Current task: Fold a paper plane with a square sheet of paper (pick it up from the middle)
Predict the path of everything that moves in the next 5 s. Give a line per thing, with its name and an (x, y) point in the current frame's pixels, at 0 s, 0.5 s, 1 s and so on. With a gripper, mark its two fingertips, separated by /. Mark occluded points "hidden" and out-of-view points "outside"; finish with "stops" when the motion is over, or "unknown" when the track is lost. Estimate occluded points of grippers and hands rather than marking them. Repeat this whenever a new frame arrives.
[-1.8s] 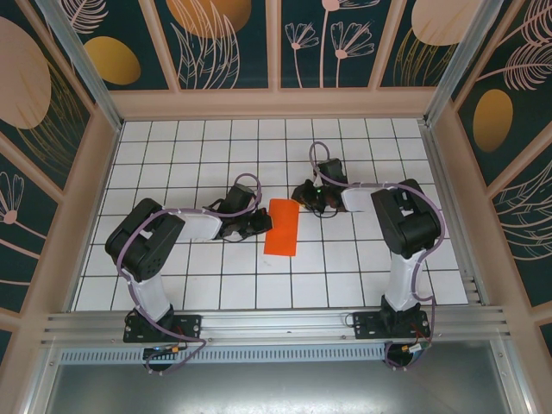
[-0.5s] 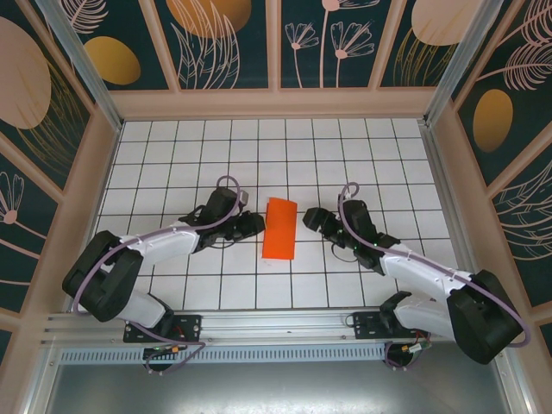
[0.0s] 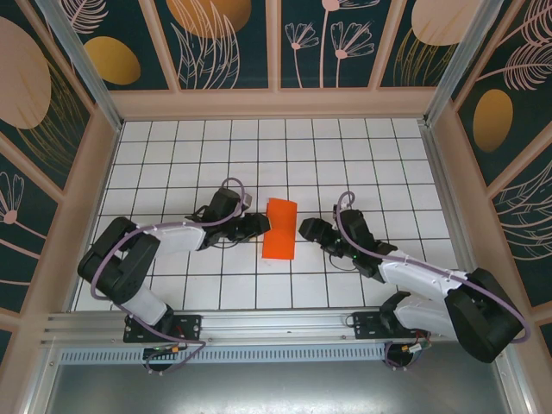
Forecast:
robot's left gripper: (262, 231)/(270, 227) (266, 226)/(274, 221) (270, 228)/(274, 225) (273, 224)/(273, 223) (272, 225)/(272, 224) stops
robot's right gripper: (301, 227)/(316, 236) (294, 227)/(309, 236) (290, 224)/(306, 231) (287, 220)/(304, 223) (257, 249)/(276, 243) (260, 250)/(280, 243) (264, 246)/(285, 240) (256, 244)/(278, 234) (265, 243)/(287, 234) (265, 247)/(287, 239) (261, 254)/(278, 245)

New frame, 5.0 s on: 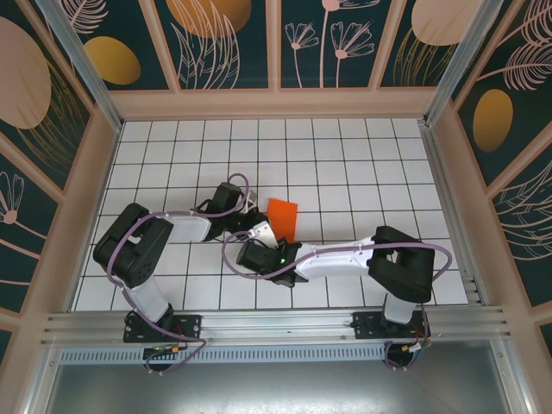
robot's left gripper: (270, 227)/(271, 227) (269, 228)/(271, 227) (254, 222)/(265, 216) (250, 235)/(256, 232) (265, 250)/(269, 249) (264, 252)/(267, 251) (260, 248)/(264, 248) stops
robot's right gripper: (261, 254)/(278, 245) (267, 251)/(271, 248) (271, 248)/(272, 248) (282, 242)/(283, 242) (282, 242)/(283, 242) (286, 241)/(286, 241) stops

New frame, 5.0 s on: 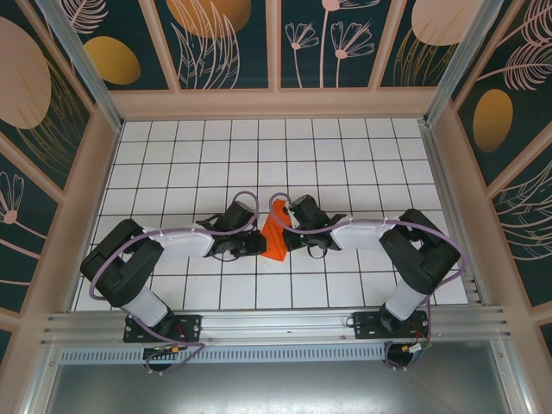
robot's left gripper: (260, 248)/(264, 247) (260, 248)/(264, 248) (260, 248)/(264, 247) (257, 236)/(262, 235) (270, 219)/(270, 218) (274, 223)/(274, 223) (274, 226)/(274, 226) stops
robot's right gripper: (286, 237)/(287, 237) (286, 236)/(287, 236) (285, 236)/(286, 236) (285, 236)/(286, 236) (284, 236)/(285, 235) (283, 235)/(285, 235) (283, 235)/(284, 235) (281, 235)/(285, 234) (282, 222)/(292, 222) (271, 238)/(272, 238) (269, 241)/(270, 241)

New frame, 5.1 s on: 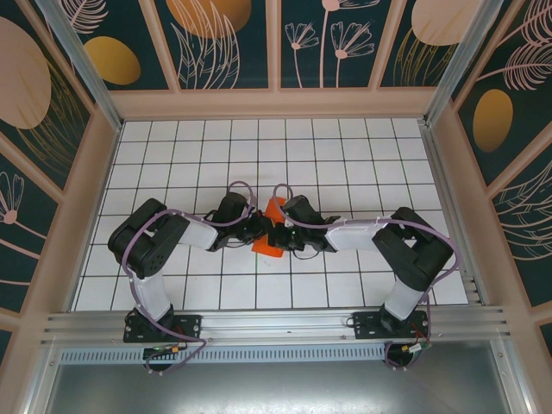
robot's right gripper: (269, 242)/(270, 242) (272, 246)/(274, 247) (274, 249)/(276, 249) (278, 254)/(280, 254) (284, 260)/(286, 260) (272, 244)/(274, 245) (266, 240)/(268, 240) (271, 246)/(273, 247) (277, 253)/(279, 254) (281, 253)/(283, 254) (275, 245)/(276, 246)

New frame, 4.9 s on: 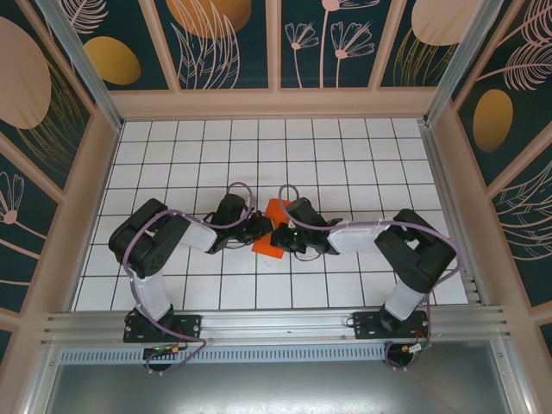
robot's left gripper: (273, 228)/(274, 228) (272, 229)/(274, 227) (272, 229)/(275, 227) (271, 229)/(273, 228) (270, 228)/(271, 227) (268, 226)/(269, 225) (261, 221)/(263, 220) (252, 211)/(255, 210) (270, 222)/(272, 221) (269, 226)/(270, 225) (269, 225)/(269, 225)

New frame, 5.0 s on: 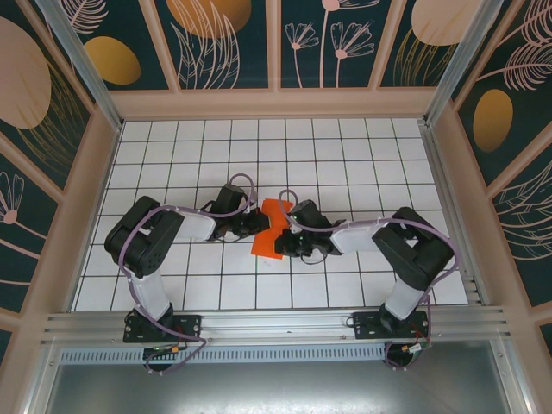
orange sheet of paper: (272, 229) (272, 229) (267, 229) (267, 228) (267, 229) (267, 230) (267, 230) (268, 228) (275, 218) (283, 207) (301, 212)
robot's left gripper: (269, 225)/(269, 225) (268, 225)/(269, 225) (255, 227)/(258, 225) (255, 221)/(258, 219) (262, 216)/(265, 215) (263, 223)/(265, 222) (261, 228)/(263, 227) (261, 227)/(264, 226) (261, 227)/(264, 226) (249, 207)/(254, 205) (207, 206)/(216, 199)
robot's right gripper: (275, 250)/(277, 250) (284, 260)/(285, 260) (286, 237)/(295, 241) (282, 236)/(291, 241) (279, 234)/(287, 238) (279, 234)/(287, 239) (276, 234)/(284, 238) (274, 233)/(281, 237) (273, 234)/(278, 238) (276, 232)/(277, 233) (311, 209)/(313, 209)

